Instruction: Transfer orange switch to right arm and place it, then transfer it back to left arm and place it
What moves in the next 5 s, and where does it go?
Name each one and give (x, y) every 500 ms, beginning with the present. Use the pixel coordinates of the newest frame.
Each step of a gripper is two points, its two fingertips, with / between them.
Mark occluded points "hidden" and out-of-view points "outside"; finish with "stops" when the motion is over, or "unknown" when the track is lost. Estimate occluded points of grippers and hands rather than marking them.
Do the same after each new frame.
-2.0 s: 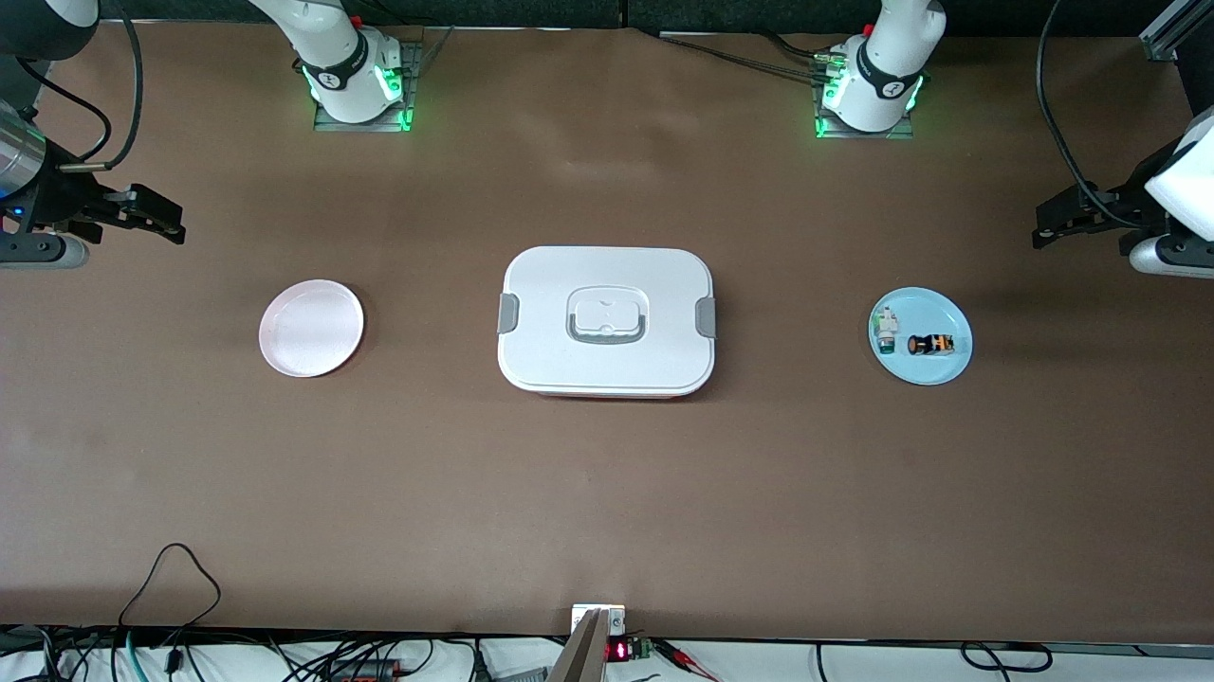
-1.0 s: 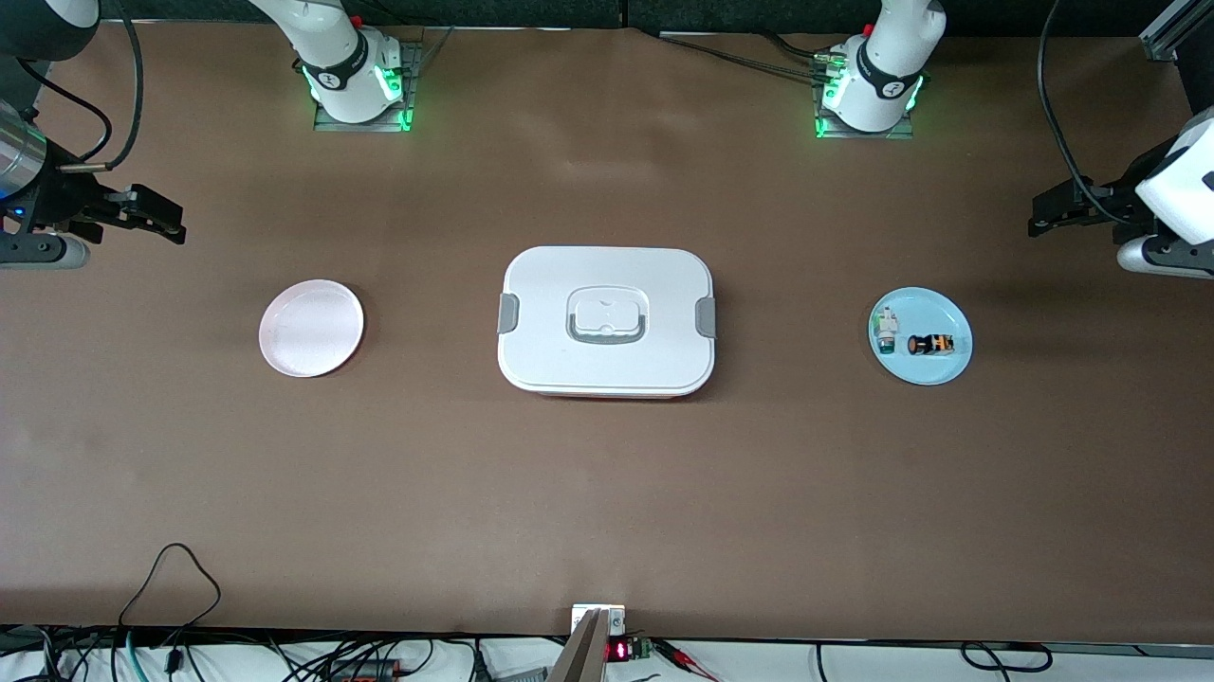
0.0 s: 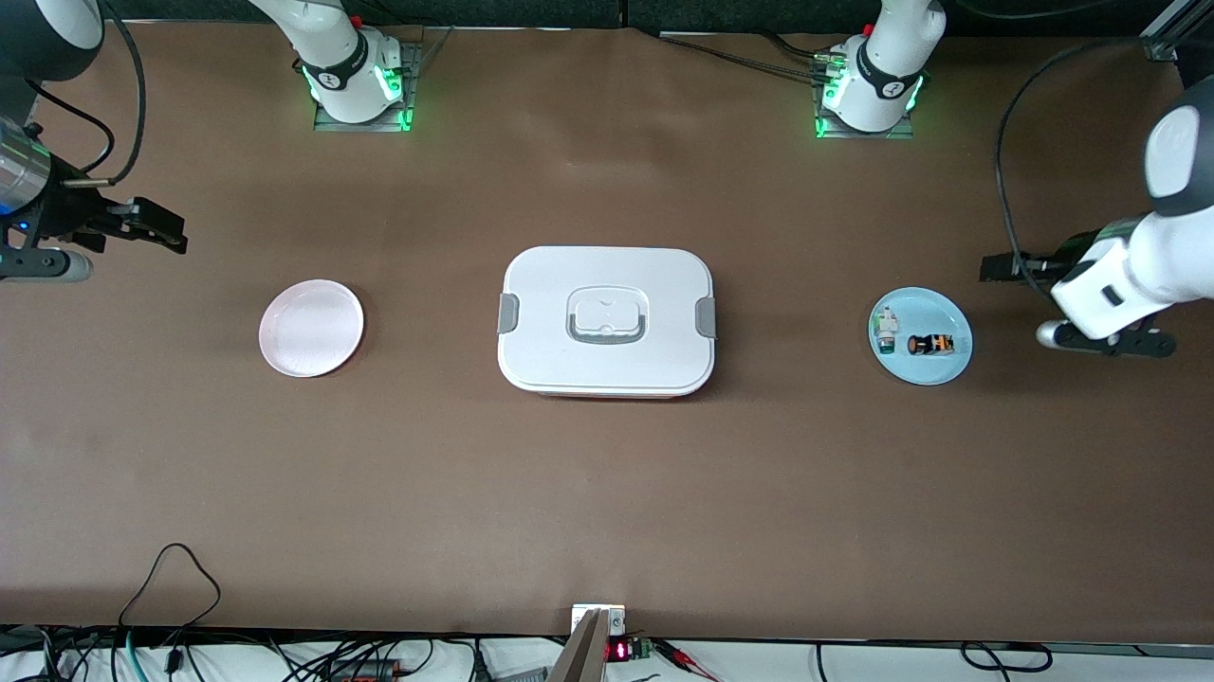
orange and black switch: (929, 345) (929, 345) (929, 345) (929, 345) (929, 345) (929, 345) (927, 343) (907, 316) (881, 246) (811, 141) (730, 110)
robot's left gripper: (982, 275)/(1048, 281) (956, 317)/(1013, 319) (927, 327)/(979, 328) (924, 339)/(973, 339) (916, 345)/(964, 344) (910, 343)/(957, 342) (909, 343)/(944, 343) (897, 319)/(933, 321) (874, 248)/(913, 250) (794, 140)/(835, 124) (643, 87)/(680, 52)
robot's right gripper: (106, 246)/(180, 247) (110, 251)/(184, 252) (105, 256)/(180, 257) (104, 256)/(179, 257) (104, 256)/(179, 257) (105, 256)/(179, 258) (97, 258)/(173, 260) (84, 257)/(161, 259) (76, 256)/(152, 259) (116, 256)/(186, 254) (225, 255)/(269, 242)

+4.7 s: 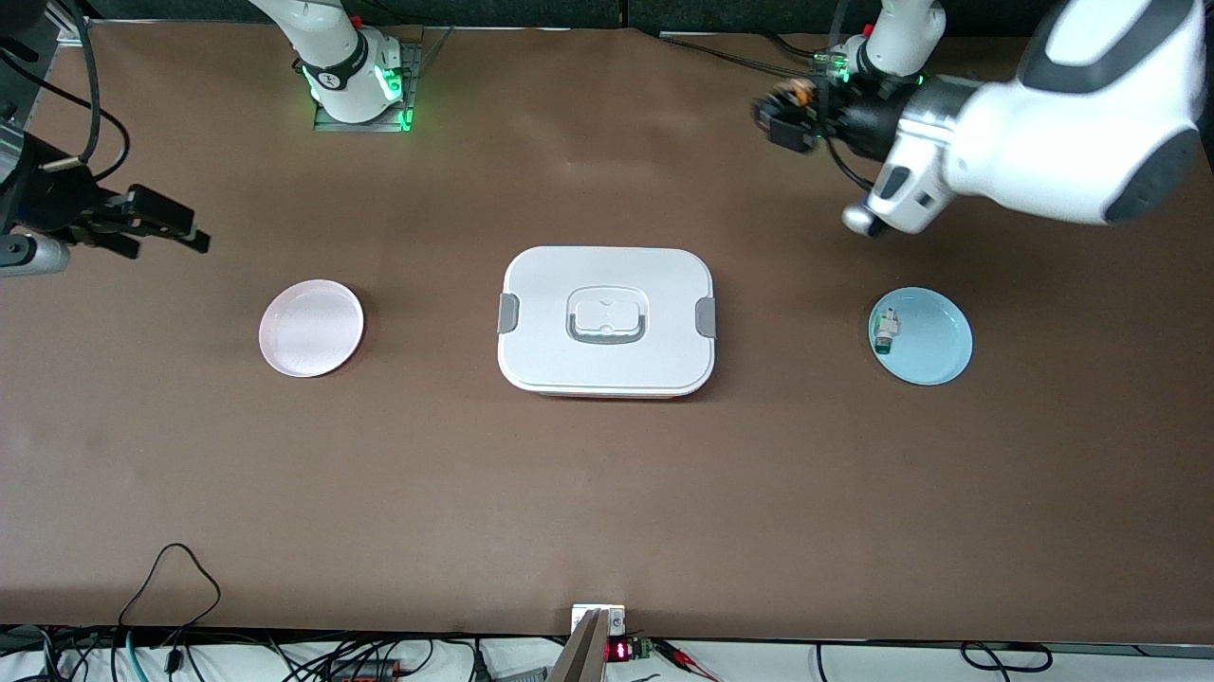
orange and black switch: (785, 106) (706, 112) (626, 117) (600, 123) (602, 126) (606, 130) stops
robot's left gripper: (754, 107)/(795, 86) (608, 102)/(642, 61) (572, 140)/(600, 90) (578, 147)/(605, 96) (580, 150)/(607, 98) (586, 157)/(612, 104) (587, 158)/(613, 105) stops
robot's right gripper: (143, 252)/(206, 246) (265, 257)/(301, 241) (381, 247)/(392, 213) (471, 224)/(462, 185) (517, 204)/(501, 160) (578, 189)/(569, 146) (597, 182)/(594, 139) (596, 174)/(593, 130) (598, 169)/(596, 125) (603, 167)/(602, 124) (607, 165)/(602, 124)

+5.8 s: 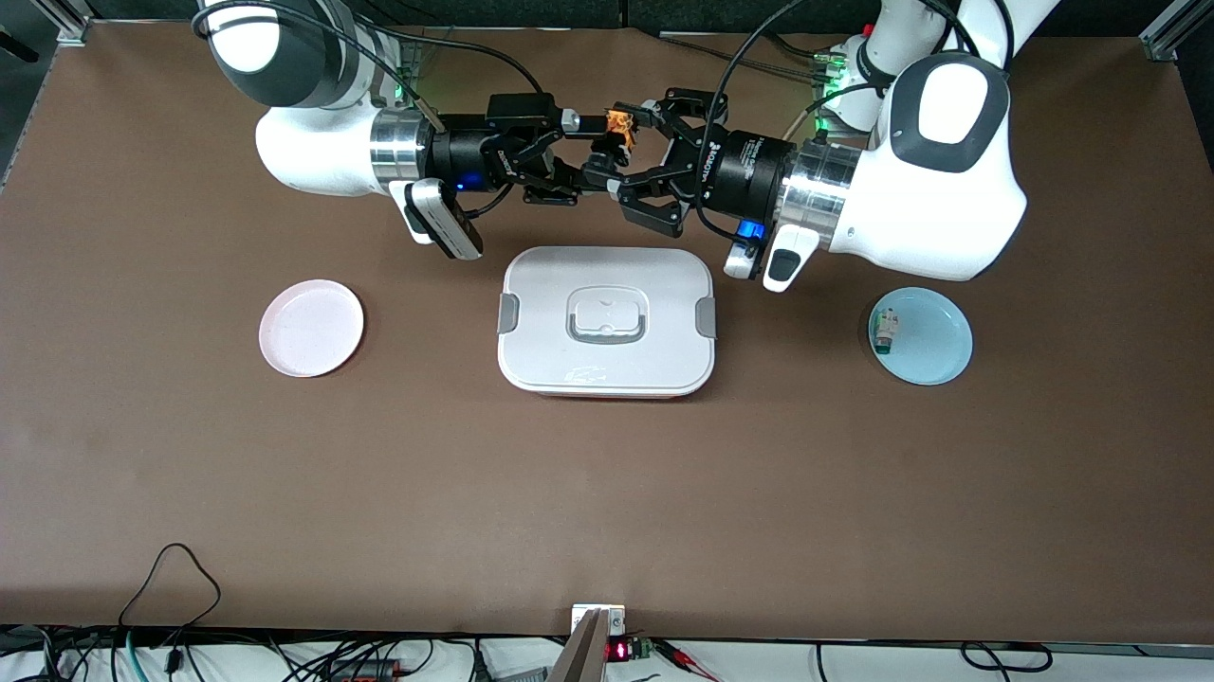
orange and black switch: (611, 138) (611, 138) (611, 138) (608, 142) (600, 152) (582, 160) (547, 169) (496, 187) (428, 223) (361, 259) (308, 292)
robot's left gripper: (588, 168)/(613, 113) (588, 169)/(613, 114) (588, 167)/(613, 112) (587, 171)/(613, 112) (592, 195)/(624, 117) (592, 196)/(624, 118) (590, 167)/(632, 107) (607, 118)/(668, 108) (674, 145)/(742, 150) (721, 154)/(793, 155) (829, 188)/(901, 186)
robot's right gripper: (618, 178)/(608, 129) (622, 172)/(615, 133) (624, 165)/(620, 141) (624, 166)/(620, 142) (619, 168)/(615, 145) (598, 176)/(593, 152) (567, 178)/(564, 152) (512, 206)/(512, 182) (420, 240)/(426, 222) (360, 269)/(372, 253) (295, 303)/(307, 284)

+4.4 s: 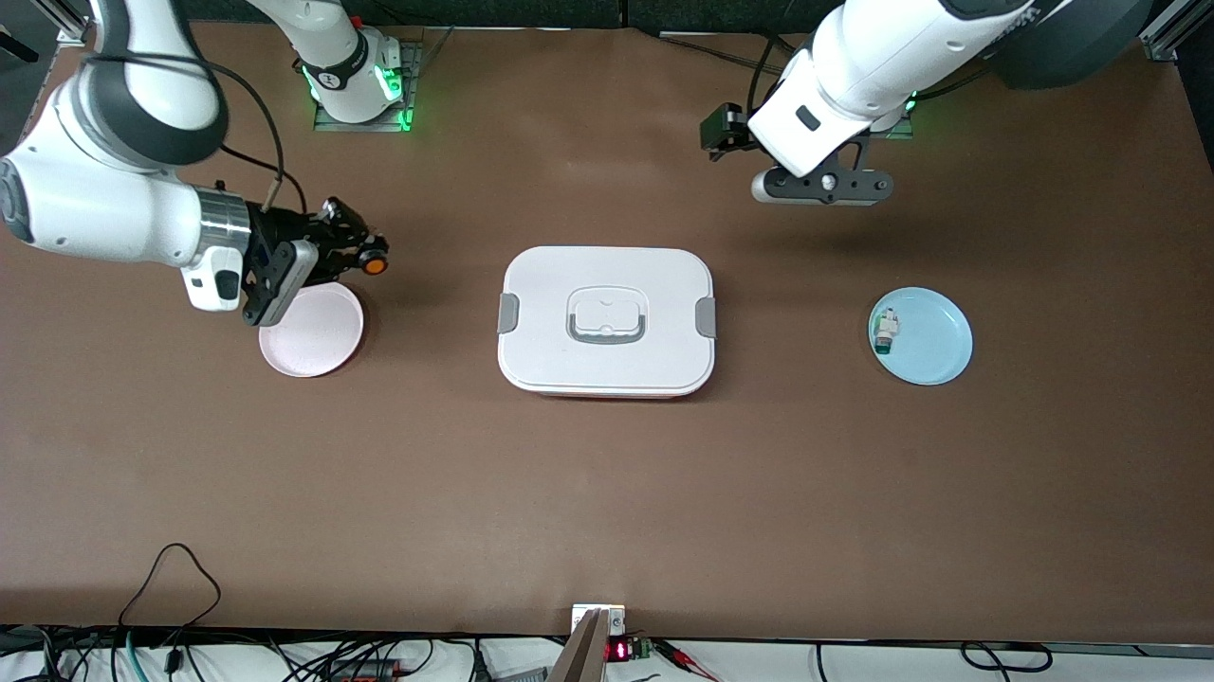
orange and black switch: (370, 254) (311, 289) (297, 309) hidden hidden hidden (303, 322) stops
robot's left gripper: (714, 152)/(785, 155) (807, 182)/(879, 178) (909, 203)/(981, 207) (973, 235)/(1049, 239) (997, 235)/(1073, 242) (995, 226)/(1071, 229) (1004, 220)/(1080, 224) (1000, 219)/(1079, 225) stops
robot's right gripper: (371, 263)/(382, 247) (301, 298)/(313, 280) (285, 323)/(292, 304) (297, 329)/(302, 312) (301, 333)/(305, 316) (303, 330)/(307, 313) (295, 339)/(304, 307) (264, 356)/(283, 306) (235, 359)/(271, 307) (234, 316)/(294, 290) (159, 253)/(232, 245)

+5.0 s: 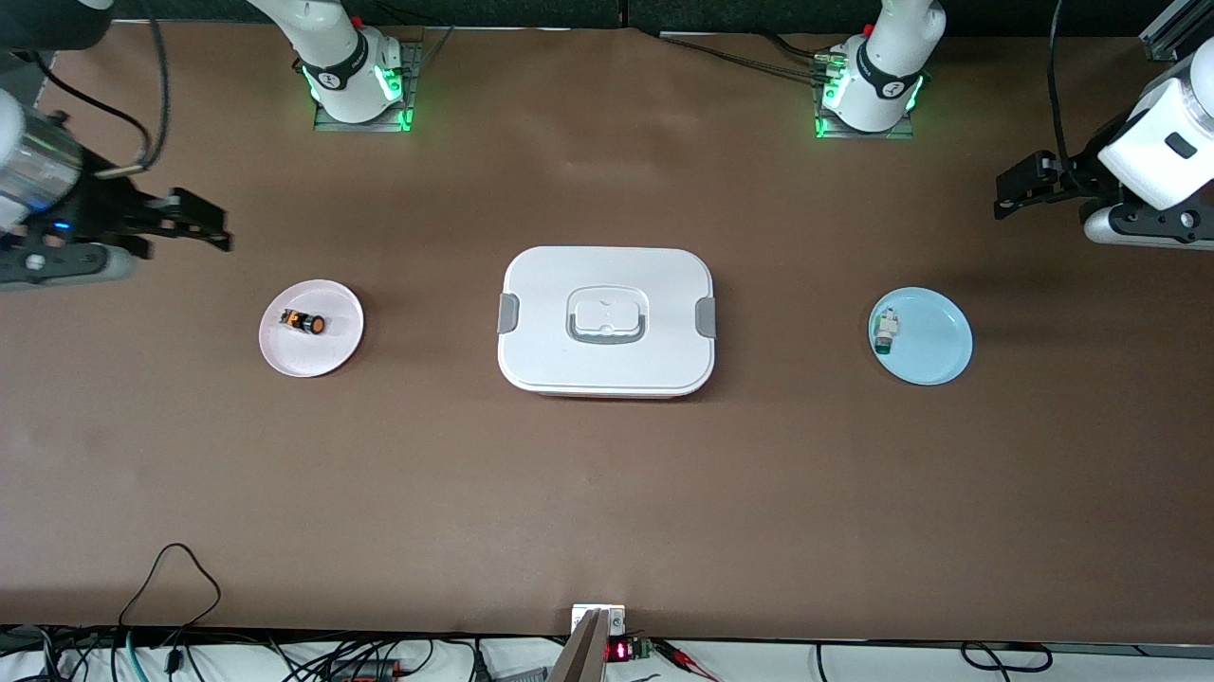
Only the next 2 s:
robot's right gripper: (153, 252)/(227, 245) (49, 250)/(131, 257) (74, 268)/(150, 272) (67, 247)/(144, 252) (71, 244)/(149, 248)

